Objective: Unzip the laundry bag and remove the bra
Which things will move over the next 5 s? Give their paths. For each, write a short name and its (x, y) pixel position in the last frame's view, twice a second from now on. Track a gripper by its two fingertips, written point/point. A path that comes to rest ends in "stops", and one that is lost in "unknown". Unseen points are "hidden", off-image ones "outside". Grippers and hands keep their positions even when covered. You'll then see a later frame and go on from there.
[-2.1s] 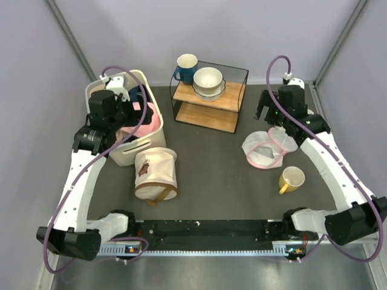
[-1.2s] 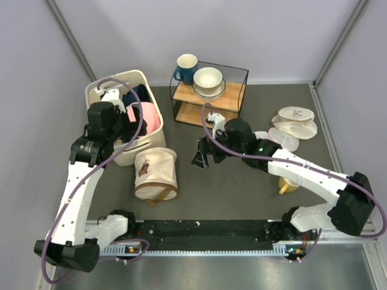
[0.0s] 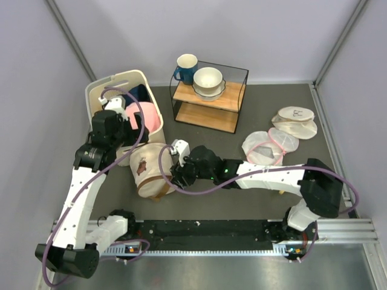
cream laundry bag with brown trim: (152, 171) (184, 147) (209, 150) (208, 149) (208, 149) (210, 149) (212, 155) (214, 154) (213, 154) (210, 153) (207, 147)
robot's left gripper: (126, 134)/(148, 131) (125, 134)/(147, 131) (157, 146)/(172, 146) (176, 159)/(188, 153) (188, 157)/(197, 148) (200, 142)/(200, 142) (201, 151)/(203, 151) (187, 146)/(201, 145) (191, 154)/(202, 150) (198, 149)/(198, 149) (200, 139)/(200, 139)
robot's right gripper: (171, 182)/(177, 171) (187, 168)/(187, 168) (212, 153)/(212, 153) (214, 148)/(214, 148) (218, 151)/(218, 151) (228, 148)/(239, 156) (229, 149)/(231, 149) (232, 146)/(232, 146) (230, 147)/(230, 147) (234, 138)/(243, 140) (214, 159)/(223, 156)

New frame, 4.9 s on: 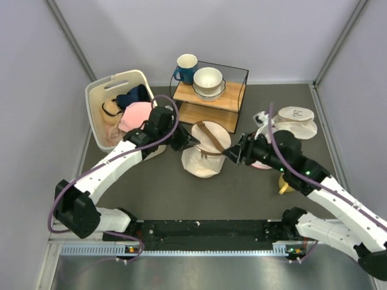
cream laundry bag with brown trim: (206, 149) (208, 145) (208, 145) (208, 146) (208, 148) (209, 149) (209, 148) (208, 147) (209, 148) (212, 149) (225, 148)
robot's left gripper: (199, 142)/(199, 142) (199, 140)/(199, 140) (200, 139)/(200, 139) (200, 140)/(200, 140) (201, 141)/(201, 141) (201, 141)/(201, 141) (201, 141)/(201, 141) (200, 140)/(200, 140) (201, 140)/(201, 140) (203, 141)/(203, 141) (207, 144)/(218, 136)
robot's right gripper: (222, 151)/(231, 148) (202, 165)/(210, 162) (200, 159)/(208, 156) (203, 155)/(209, 153) (206, 154)/(208, 153) (210, 153)/(210, 153) (210, 154)/(214, 153) (207, 156)/(211, 155) (212, 153)/(212, 153) (235, 158)/(235, 158) (235, 164)/(235, 164)

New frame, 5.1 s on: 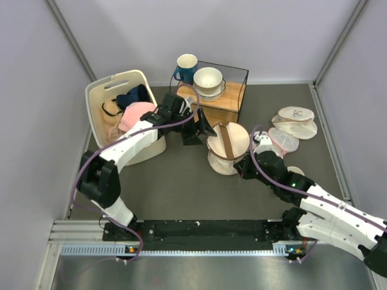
robot's left gripper: (203, 143)/(216, 135) (207, 158)/(220, 150) (215, 153)/(215, 153) (210, 154)/(210, 154) (210, 154)/(210, 154) (211, 151)/(211, 151) (212, 151)/(212, 151) (202, 144)/(215, 136) (197, 158)/(211, 149) (214, 154)/(216, 153) (213, 145)/(213, 145)
robot's right gripper: (234, 164)/(234, 164) (232, 162)/(232, 162) (234, 162)/(234, 162) (242, 168)/(242, 168) (224, 171)/(230, 168) (221, 161)/(226, 160) (240, 160)/(240, 160) (229, 165)/(229, 165) (223, 163)/(223, 163) (223, 163)/(223, 163) (239, 159)/(239, 159)

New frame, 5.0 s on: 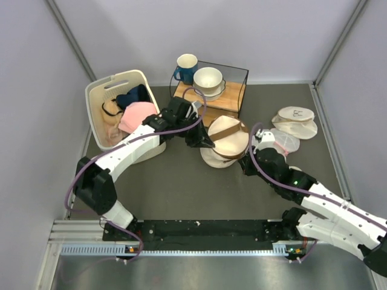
robot's left gripper: (213, 145)/(213, 145) (197, 146)/(212, 139) (207, 157)/(218, 150) (217, 147)/(217, 147) (208, 145)/(218, 140) (208, 155)/(221, 148) (217, 149)/(217, 149) (212, 148)/(212, 148) (212, 144)/(212, 144) (210, 143)/(210, 143) (213, 137)/(213, 137)
robot's right gripper: (239, 159)/(239, 159) (229, 161)/(229, 161) (224, 161)/(224, 161) (240, 159)/(240, 159) (235, 164)/(235, 164) (228, 159)/(228, 159) (237, 160)/(237, 160) (249, 156)/(249, 156) (252, 153)/(252, 153) (247, 146)/(263, 145) (226, 151)/(245, 139)

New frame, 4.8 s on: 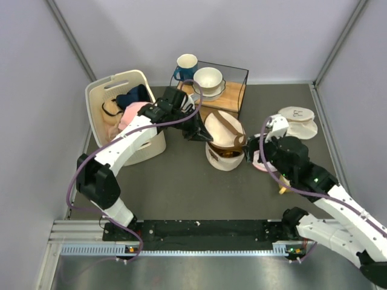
cream laundry bag with brown trim: (225, 141) (223, 140) (223, 140) (225, 143) (225, 145) (208, 152) (203, 159) (204, 160) (205, 160) (204, 158) (204, 156)
mustard yellow bra: (226, 149) (222, 147) (222, 147) (225, 147) (223, 150) (205, 158) (200, 165) (201, 166) (201, 163) (205, 145) (194, 122)
robot's left gripper: (212, 139)/(212, 139) (213, 137)/(213, 137) (211, 136)/(219, 131) (192, 127)/(203, 121) (209, 141)/(219, 136) (196, 124)/(206, 120) (195, 137)/(203, 136) (195, 155)/(203, 156) (197, 158)/(208, 159) (207, 149)/(207, 149) (200, 116)/(200, 116)
robot's right gripper: (243, 146)/(262, 139) (218, 149)/(234, 135) (224, 137)/(224, 137) (236, 132)/(236, 132) (240, 133)/(240, 133) (222, 136)/(222, 136) (220, 146)/(220, 146) (224, 146)/(224, 146) stops

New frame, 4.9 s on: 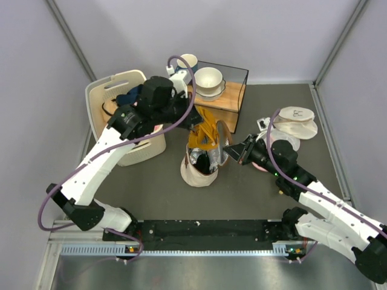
mustard yellow bra: (204, 127) (169, 109) (133, 107) (119, 111) (115, 119) (112, 121) stops
black bra: (203, 165) (203, 164) (203, 164) (203, 164) (203, 164) (203, 164) (202, 165) (200, 166) (200, 165) (196, 146) (188, 117)
robot's left gripper: (203, 120)/(203, 120) (168, 92)/(168, 92) (122, 85)/(122, 85) (107, 89)/(107, 89) (124, 95)/(144, 89) (181, 139)/(194, 141) (203, 152)/(213, 154) (196, 169)/(210, 172) (204, 172)/(204, 172) (211, 146)/(211, 146) (207, 126)/(207, 126)
robot's right gripper: (224, 148)/(224, 148) (224, 148)/(224, 148) (223, 148)/(223, 148) (223, 148)/(223, 148) (223, 148)/(223, 148) (223, 149)/(223, 149) (227, 149)/(227, 149) (229, 153)/(229, 152) stops

